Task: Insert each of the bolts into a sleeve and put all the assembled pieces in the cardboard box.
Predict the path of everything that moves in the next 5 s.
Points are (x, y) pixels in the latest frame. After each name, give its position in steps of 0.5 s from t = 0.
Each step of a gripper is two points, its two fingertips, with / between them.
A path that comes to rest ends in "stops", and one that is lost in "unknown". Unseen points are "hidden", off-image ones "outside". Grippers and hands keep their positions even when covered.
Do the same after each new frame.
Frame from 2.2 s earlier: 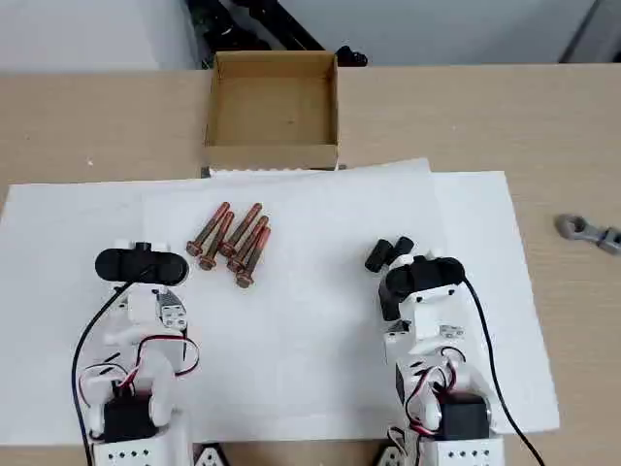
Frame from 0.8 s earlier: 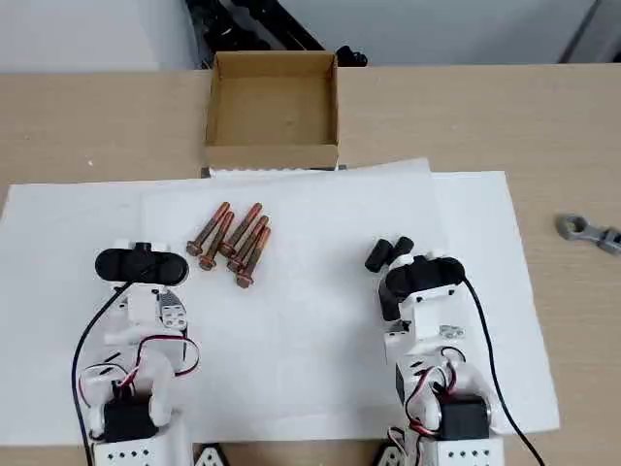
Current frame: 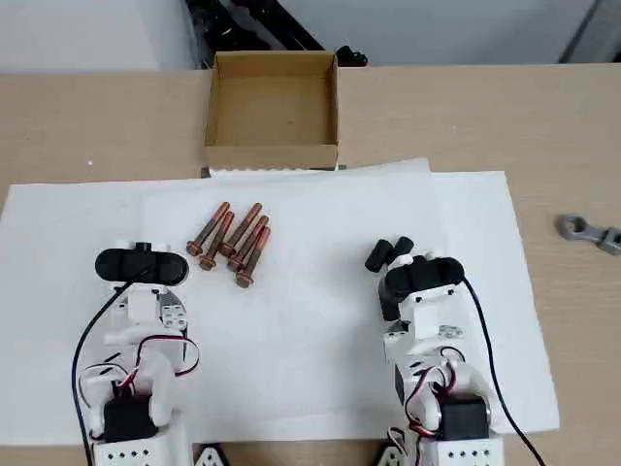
copper bolt: (208, 229) (208, 229) (208, 229) (208, 229) (208, 229) (208, 229) (208, 229) (208, 229) (208, 229) (206, 229) (195, 244)
left gripper: (155, 283)/(163, 283) (155, 283)/(163, 283) (156, 286)/(164, 286) (157, 289)/(165, 289) (133, 284)/(141, 284) (133, 266)/(146, 267) (161, 236)/(181, 242) (193, 228)/(210, 238) (197, 231)/(213, 241) (196, 232)/(210, 241) (182, 247)/(193, 257)
right gripper: (401, 296)/(410, 293) (401, 296)/(410, 293) (398, 295)/(408, 292) (396, 294)/(406, 291) (416, 282)/(426, 279) (420, 273)/(429, 270) (414, 269)/(425, 265) (400, 267)/(411, 263) stops

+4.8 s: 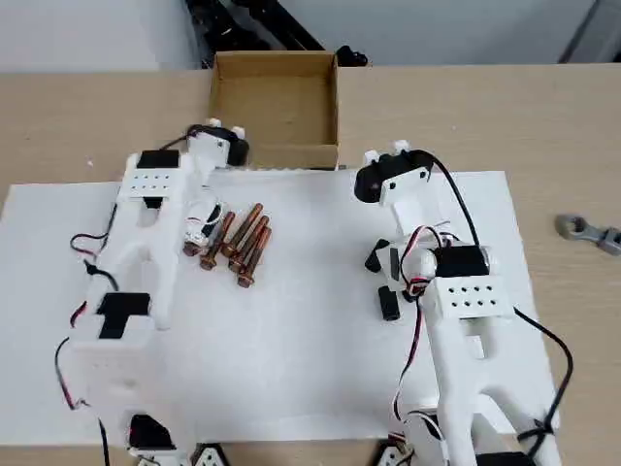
copper bolt: (205, 229) (180, 266) (173, 292) (176, 308) (175, 307) (175, 307) (175, 307) (175, 308) (175, 314) (182, 314) (195, 304)
left gripper: (194, 232)/(207, 241) (163, 270)/(173, 282) (153, 294)/(161, 308) (156, 306)/(165, 318) (150, 307)/(178, 300) (144, 307)/(190, 283) (144, 317)/(201, 286) (148, 322)/(204, 295) (148, 335)/(202, 306) (154, 332)/(206, 305) (167, 334)/(179, 333)

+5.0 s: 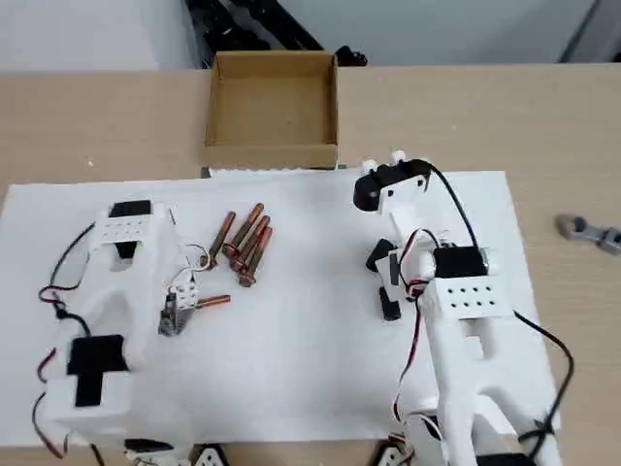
copper bolt: (195, 304) (194, 301) (194, 301) (194, 300) (193, 296) (193, 292) (193, 290) (193, 288) (193, 287) (216, 307) (218, 330)
left gripper: (167, 334)/(179, 333) (155, 311)/(165, 313) (148, 283)/(157, 303) (169, 297)/(175, 336) (174, 289)/(180, 330) (176, 284)/(181, 323) (176, 280)/(181, 317) (179, 279)/(187, 315) (180, 279)/(184, 298) (200, 292)/(195, 307) (201, 314)/(194, 329)

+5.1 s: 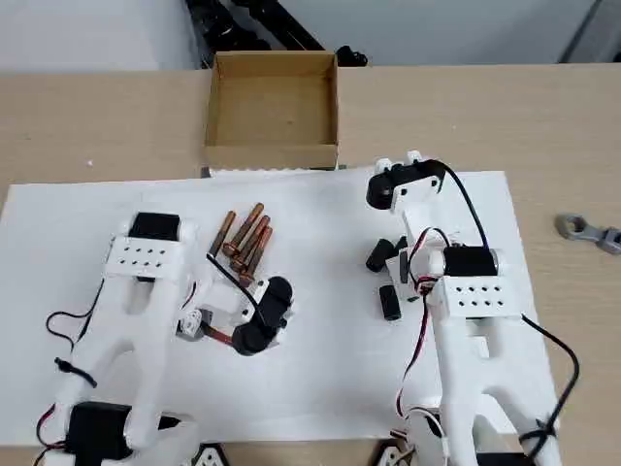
copper bolt: (216, 335) (214, 345) (210, 341) (210, 341) (210, 341) (210, 341) (206, 338) (201, 335) (197, 331) (204, 332) (211, 319)
copper bolt: (217, 241) (217, 241) (217, 241) (217, 241) (217, 241) (217, 241) (213, 242) (207, 243) (201, 245) stops
copper bolt: (244, 230) (244, 230) (244, 230) (244, 230) (244, 230) (244, 230) (239, 231) (232, 233) (226, 235) stops
copper bolt: (249, 244) (249, 244) (249, 244) (249, 244) (249, 244) (249, 244) (244, 245) (238, 247) (232, 249) stops
copper bolt: (256, 257) (256, 257) (256, 257) (256, 257) (256, 257) (256, 257) (250, 259) (243, 262) (236, 264) stops
black sleeve: (389, 303) (389, 303) (389, 303) (389, 303) (389, 303) (389, 303) (382, 308) (374, 314) (366, 319) stops
black sleeve: (379, 255) (379, 255) (379, 255) (379, 255) (379, 255) (379, 255) (374, 259) (367, 265) (360, 270) stops
black sleeve: (399, 252) (399, 252) (399, 252) (399, 252) (399, 252) (399, 252) (394, 257) (388, 262) (381, 268) stops
black sleeve: (418, 288) (418, 288) (418, 288) (418, 288) (418, 288) (418, 288) (412, 293) (405, 300) (398, 306) stops
white paper sheet: (295, 297) (295, 297) (295, 297) (295, 297) (295, 297) (295, 297) (289, 299) (282, 301) (275, 303) stops
left gripper: (200, 318)/(193, 333) (199, 332)/(193, 347) (182, 323)/(181, 345) (150, 314)/(169, 326) (150, 304)/(178, 297) (165, 325)/(209, 310) (172, 333)/(211, 317) (175, 335)/(205, 320) (179, 338)/(199, 322) (187, 339)/(211, 328) (183, 332)/(226, 321)

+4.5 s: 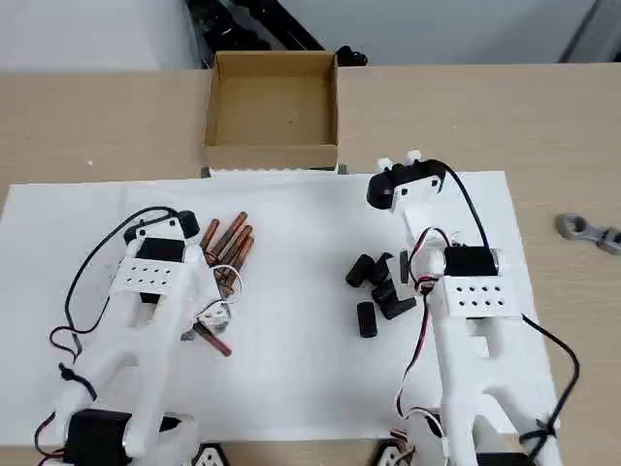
copper bolt: (204, 332) (211, 319) (219, 305) (219, 296) (219, 296) (212, 300) (197, 304) (179, 292) (146, 275) (113, 258) (113, 258)
copper bolt: (236, 267) (239, 267) (242, 268) (244, 264) (244, 264) (240, 274) (234, 289) stops
left gripper: (187, 339)/(211, 328) (183, 332)/(226, 321) (178, 325)/(240, 314) (179, 310)/(243, 294) (187, 296)/(248, 280) (189, 306)/(229, 293) (185, 302)/(205, 297) (169, 288)/(188, 286) (137, 269)/(154, 267) (105, 249)/(121, 249) (105, 249)/(121, 249)
right gripper: (409, 272)/(421, 268) (409, 272)/(421, 268) (409, 272)/(421, 268) (409, 272)/(421, 268) (409, 272)/(421, 268) (409, 272)/(421, 268) (409, 272)/(421, 268) (401, 276)/(415, 272) (381, 286)/(399, 283) (360, 296)/(383, 294) (358, 312)/(389, 310)

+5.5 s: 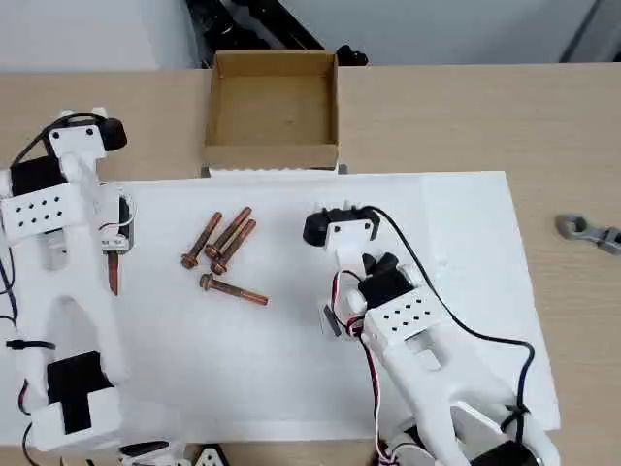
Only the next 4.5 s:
copper bolt: (113, 258) (113, 258) (113, 257) (100, 242) (115, 209) (151, 225) (152, 212) (180, 184) (210, 180) (203, 172)
black sleeve: hidden hidden hidden hidden hidden (365, 226) (363, 227) (343, 218) (309, 210) hidden
left gripper: (105, 249)/(121, 249) (105, 249)/(121, 249) (105, 249)/(121, 249) (92, 228)/(111, 228) (105, 198)/(127, 198) (142, 219)/(163, 221) (142, 207)/(163, 207) (172, 178)/(192, 173) (201, 176)/(222, 170) (194, 172)/(213, 162)
right gripper: (341, 324)/(384, 318) (346, 322)/(381, 315) (351, 320)/(377, 312) (375, 289)/(396, 281) (399, 257)/(421, 249) (354, 233)/(376, 224) (350, 230)/(376, 220) (329, 219)/(355, 209) (293, 212)/(317, 201) (282, 201)/(306, 190)

